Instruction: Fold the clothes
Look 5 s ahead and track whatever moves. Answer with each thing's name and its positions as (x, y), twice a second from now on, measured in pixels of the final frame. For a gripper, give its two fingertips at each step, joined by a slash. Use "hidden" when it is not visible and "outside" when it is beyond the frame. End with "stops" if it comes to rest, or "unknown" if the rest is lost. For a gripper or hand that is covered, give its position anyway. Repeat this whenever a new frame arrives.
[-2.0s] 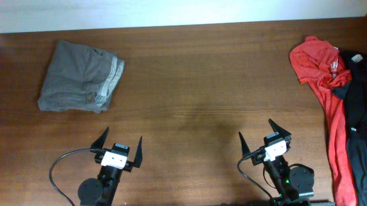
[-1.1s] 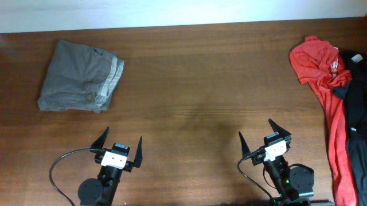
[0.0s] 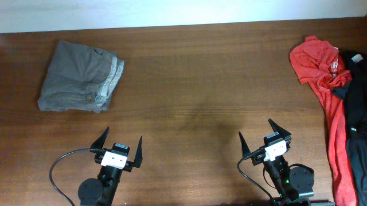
robot's left gripper: (109, 129)/(139, 138) (109, 129)/(139, 138) (109, 129)/(139, 138) (109, 129)/(139, 138) (109, 129)/(139, 138) (120, 128)/(149, 142) (112, 113)/(144, 129) (116, 66)/(146, 78) (118, 62)/(147, 73) stops
robot's right gripper: (241, 132)/(269, 120) (241, 132)/(269, 120) (241, 132)/(269, 120) (241, 132)/(269, 120) (237, 134)/(262, 120) (240, 119)/(266, 115) (241, 93)/(269, 96) (299, 81)/(320, 98) (357, 83)/outside (362, 98)/outside outside

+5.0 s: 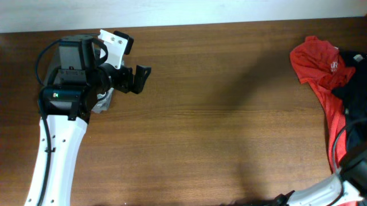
black polo shirt: (357, 93) (311, 92) (248, 98) (210, 102) (211, 102) (213, 103) (213, 104) (211, 104) (208, 102) (207, 102) (205, 100)
robot's left gripper: (119, 62)/(148, 74) (108, 66)/(141, 79) (102, 74)/(136, 87) (118, 72)/(147, 81) (145, 84)/(161, 87) (155, 97)/(165, 99) (147, 96)/(147, 96) (142, 94)/(142, 94) (137, 82)/(145, 81) (165, 105)/(177, 108) (186, 121)/(186, 121)
robot's right gripper: outside (283, 55)/(283, 55) (193, 83)/(205, 81) (270, 78)/(290, 87) (276, 105)/(289, 115) (301, 106)/(302, 107) (285, 100)/(298, 108) (272, 112)/(273, 113) (283, 97)/(284, 97) stops

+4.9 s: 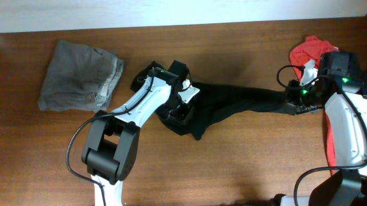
black polo shirt: (204, 101) (210, 97) (209, 106) (207, 108) (206, 108) (208, 107) (209, 107) (209, 104) (204, 97) (192, 89) (191, 90)
robot's left gripper: (184, 120)/(189, 122) (169, 81)/(169, 81) (159, 77)/(159, 77) (156, 76)/(157, 77) (153, 75)/(159, 78) (148, 95)/(167, 101) (165, 119)/(176, 126) (162, 118)/(162, 118) (120, 65)/(120, 65) (104, 59)/(104, 59) (96, 61)/(96, 61)
robot's right gripper: (283, 99)/(283, 99) (286, 103)/(286, 103) (287, 114)/(304, 123) (261, 91)/(274, 96) (256, 99)/(256, 99) (279, 83)/(279, 83) (279, 83)/(280, 83) (279, 83)/(280, 83) (295, 64)/(295, 64) (325, 60)/(325, 60) (340, 82)/(340, 82)

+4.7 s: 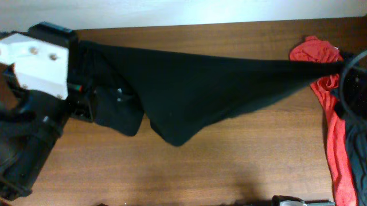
black polo shirt: (187, 86) (194, 92) (199, 96) (199, 97) (199, 97) (197, 95) (189, 89) (181, 86) (183, 84) (190, 83) (196, 84)
robot's left gripper: (83, 62)/(83, 62) (112, 64)/(112, 64) (140, 13)/(161, 22) (112, 38)/(144, 50) (141, 63)/(164, 72) (159, 78)/(159, 78) (114, 25)/(124, 28) (111, 38)/(138, 45) (119, 59)/(146, 65) (121, 72)/(148, 78) (156, 118)/(174, 123)
robot's right gripper: (341, 69)/(341, 70) (328, 77)/(328, 77) (282, 37)/(294, 40) (286, 64)/(302, 69) (264, 93)/(280, 98) (264, 92)/(279, 97) (261, 95)/(279, 100) (234, 118)/(246, 122) (250, 123)/(251, 123) (280, 90)/(280, 90) (281, 90)/(281, 90)

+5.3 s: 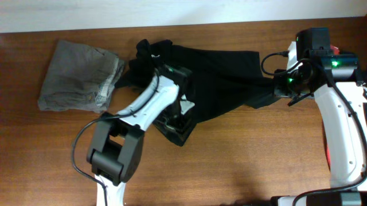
black polo shirt: (195, 84) (195, 84) (198, 79) (197, 87) (195, 96) (195, 98) (193, 100) (192, 102) (192, 104) (191, 104) (190, 100)
robot's left gripper: (165, 134)/(182, 141) (167, 136)/(174, 140) (125, 115)/(125, 115) (115, 116)/(121, 117) (113, 116)/(132, 117) (142, 126)/(155, 128) (144, 137)/(144, 137) (118, 144)/(118, 144) (116, 145)/(116, 145) (116, 144)/(116, 144) (107, 143)/(107, 143)
robot's right gripper: (281, 90)/(281, 90) (281, 90)/(281, 90) (292, 96)/(292, 96) (288, 110)/(289, 110) (278, 105)/(301, 110) (275, 105)/(297, 110) (275, 105)/(297, 110) (272, 109)/(294, 114) (262, 138)/(271, 142) (263, 149)/(264, 149) (275, 136)/(276, 136)

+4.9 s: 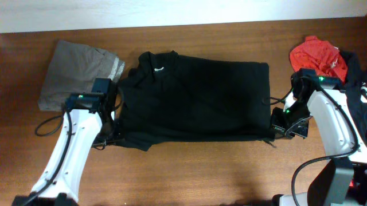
black polo shirt: (190, 101) (190, 98) (190, 100) (190, 100) (190, 99) (190, 92) (195, 100) (194, 132) (204, 51) (211, 34) (210, 76)
robot's left gripper: (109, 145)/(109, 145) (105, 139)/(105, 139) (106, 133)/(106, 133) (106, 133)/(106, 133) (106, 133)/(106, 133) (104, 116)/(104, 116) (82, 81)/(82, 81) (44, 82)/(44, 82) outside (122, 35)/(122, 35) (135, 91)/(135, 91)
robot's right gripper: (275, 138)/(275, 138) (273, 126)/(273, 126) (261, 124)/(270, 127) (249, 132)/(258, 134) (258, 127)/(258, 127) (273, 108)/(273, 108) (314, 80)/(314, 80) (340, 81)/(341, 81) outside (303, 52)/(303, 52) (275, 119)/(276, 119)

